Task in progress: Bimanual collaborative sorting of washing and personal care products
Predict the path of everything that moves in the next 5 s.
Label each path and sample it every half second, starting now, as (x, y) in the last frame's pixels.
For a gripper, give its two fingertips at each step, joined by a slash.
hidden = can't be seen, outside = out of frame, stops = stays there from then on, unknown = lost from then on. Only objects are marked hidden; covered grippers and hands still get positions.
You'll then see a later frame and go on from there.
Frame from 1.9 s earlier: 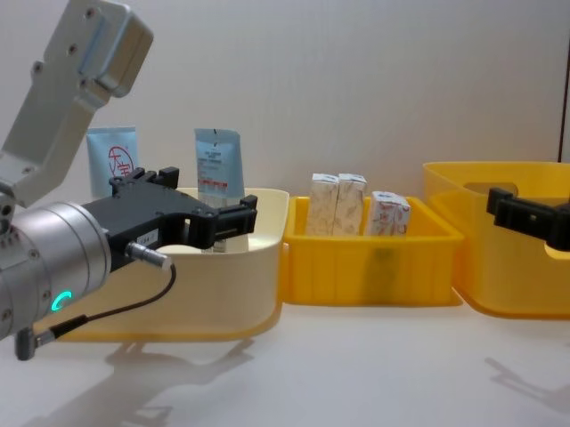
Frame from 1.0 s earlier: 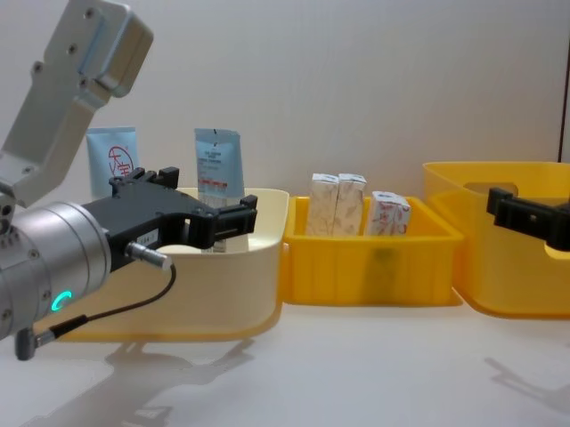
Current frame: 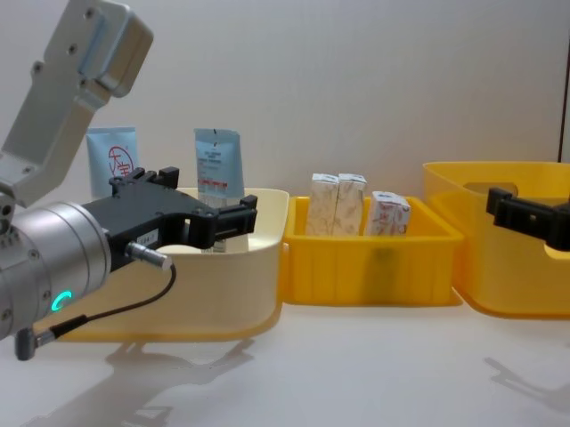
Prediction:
right gripper: (491, 202)/(568, 200) (460, 187)/(540, 186) (431, 180)/(510, 178) (403, 181)/(481, 179) (375, 183)/(452, 180) (359, 187)/(436, 184) (352, 198)/(430, 195) (352, 204)/(424, 202) (357, 204)/(418, 202) (361, 204)/(413, 203) (363, 205)/(411, 204)

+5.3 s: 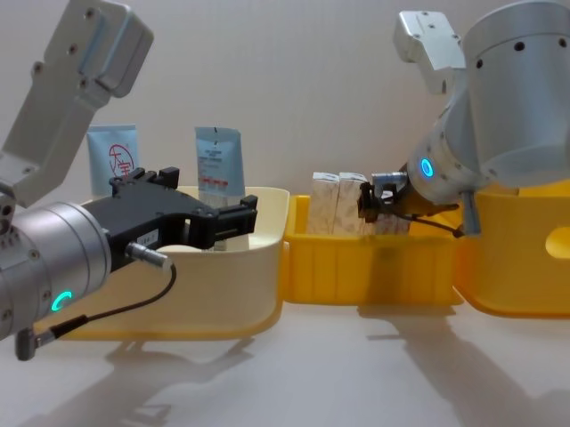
white tissue pack with red pattern: (385, 242) (380, 212) (378, 142) (425, 61) (493, 42) (492, 82) (514, 141) (526, 174) (538, 207) (545, 227) (545, 227)
left gripper: (172, 176)/(251, 212) (172, 176)/(251, 212) (172, 176)/(251, 212) (172, 176)/(251, 212) (172, 176)/(251, 212) (172, 176)/(251, 212) (172, 176)/(251, 212) (175, 172)/(253, 208) (177, 169)/(255, 205) (182, 168)/(257, 204) (184, 173)/(258, 205)
right gripper: (363, 205)/(411, 204) (359, 176)/(405, 175) (359, 109)/(403, 109) (403, 38)/(442, 34) (471, 20)/(509, 16) (473, 62)/(510, 57) (495, 118)/(532, 112) (501, 134)/(546, 128) (507, 149)/(561, 144) (511, 159)/(568, 153) (511, 160)/(568, 154)

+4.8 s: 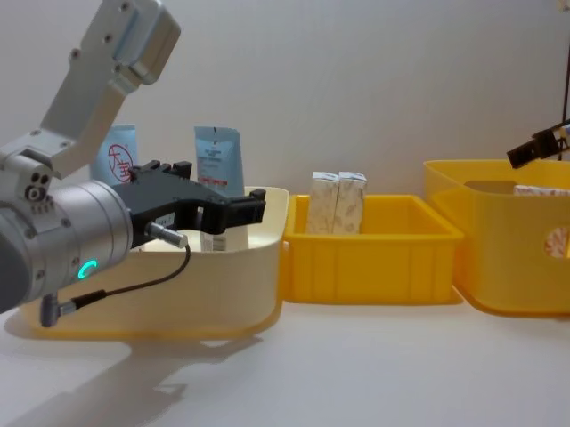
left gripper: (185, 171)/(260, 205) (182, 175)/(256, 206) (185, 178)/(255, 210) (187, 182)/(254, 213) (189, 182)/(254, 212) (191, 181)/(254, 211) (198, 182)/(248, 206) (207, 186)/(237, 199) (210, 187)/(233, 197) stops

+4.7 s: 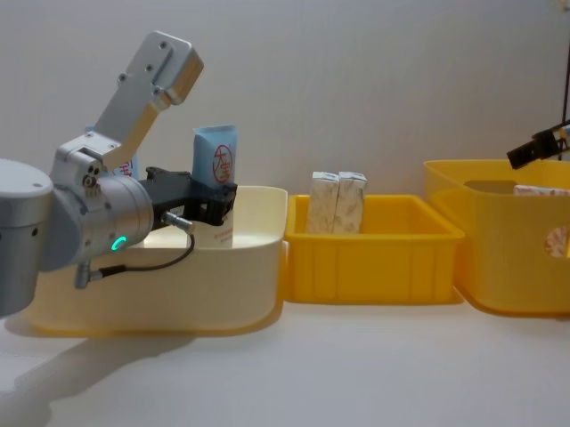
blue and white cleanser tube: (213, 208) (213, 208) (213, 208) (209, 205) (210, 169) (213, 131) (222, 105) (227, 88) (230, 75) (232, 61) (237, 49)
left gripper: (211, 188)/(232, 197) (211, 188)/(232, 197) (211, 188)/(232, 197) (209, 184)/(230, 193) (209, 147)/(231, 155) (210, 110)/(233, 116) (216, 84)/(240, 87) (220, 66)/(245, 69) (223, 52)/(247, 55) (225, 36)/(250, 39) (230, 23)/(255, 25)
right gripper: (511, 160)/(568, 155) (511, 160)/(568, 155) (511, 160)/(568, 155) (511, 160)/(568, 155) (511, 160)/(568, 155) (511, 160)/(568, 154) (501, 136)/(565, 118) (469, 101)/(531, 71) (434, 75)/(490, 35) (381, 100)/(432, 65) (323, 131)/(370, 102)

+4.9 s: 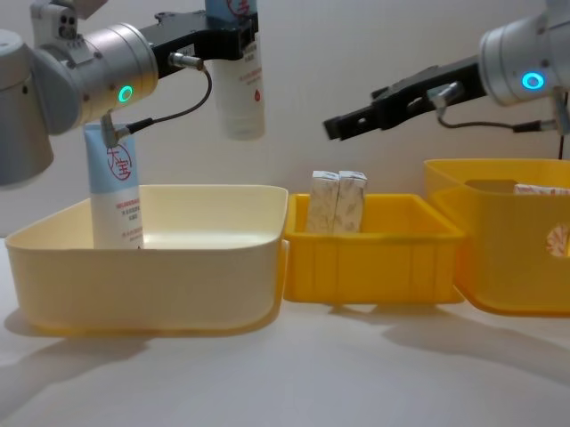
blue and white cleanser tube: (236, 48) (240, 54) (245, 59) (247, 62) (246, 62) (246, 63) (251, 64) (257, 64) stops
left gripper: (229, 22)/(254, 24) (233, 27)/(259, 29) (238, 33)/(263, 34) (239, 35)/(265, 36) (239, 35)/(265, 36) (238, 35)/(265, 36) (243, 35)/(270, 36) (249, 34)/(276, 36) (251, 32)/(279, 35) (251, 31)/(281, 35) (248, 31)/(283, 35)
right gripper: (329, 129)/(376, 100) (298, 139)/(345, 109) (267, 148)/(314, 119) (252, 149)/(300, 121) (247, 144)/(296, 118) (242, 138)/(293, 115) (238, 134)/(289, 113) (233, 130)/(282, 111) (233, 127)/(273, 112) (235, 125)/(268, 113) (235, 125)/(266, 113)

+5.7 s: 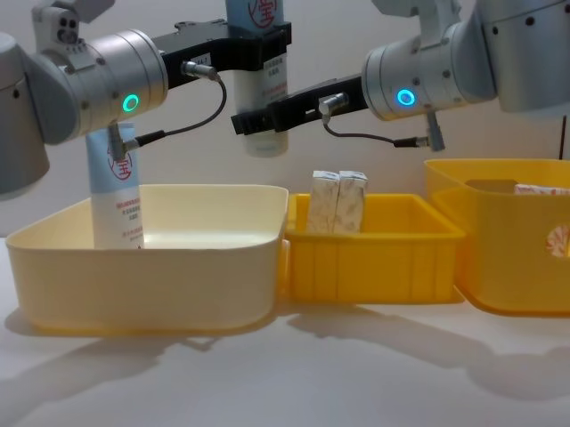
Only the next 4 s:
blue and white cleanser tube: (260, 63) (283, 57) (346, 40) (415, 32) (465, 43) (515, 54) hidden hidden hidden
left gripper: (245, 29)/(287, 35) (235, 26)/(298, 37) stops
right gripper: (236, 125)/(264, 114) (260, 118)/(288, 107) (327, 101)/(356, 88) (400, 88)/(428, 77) (450, 90)/(477, 80) (500, 92)/(527, 84) (509, 98)/(543, 91) (506, 103)/(549, 96) (502, 97)/(545, 88)

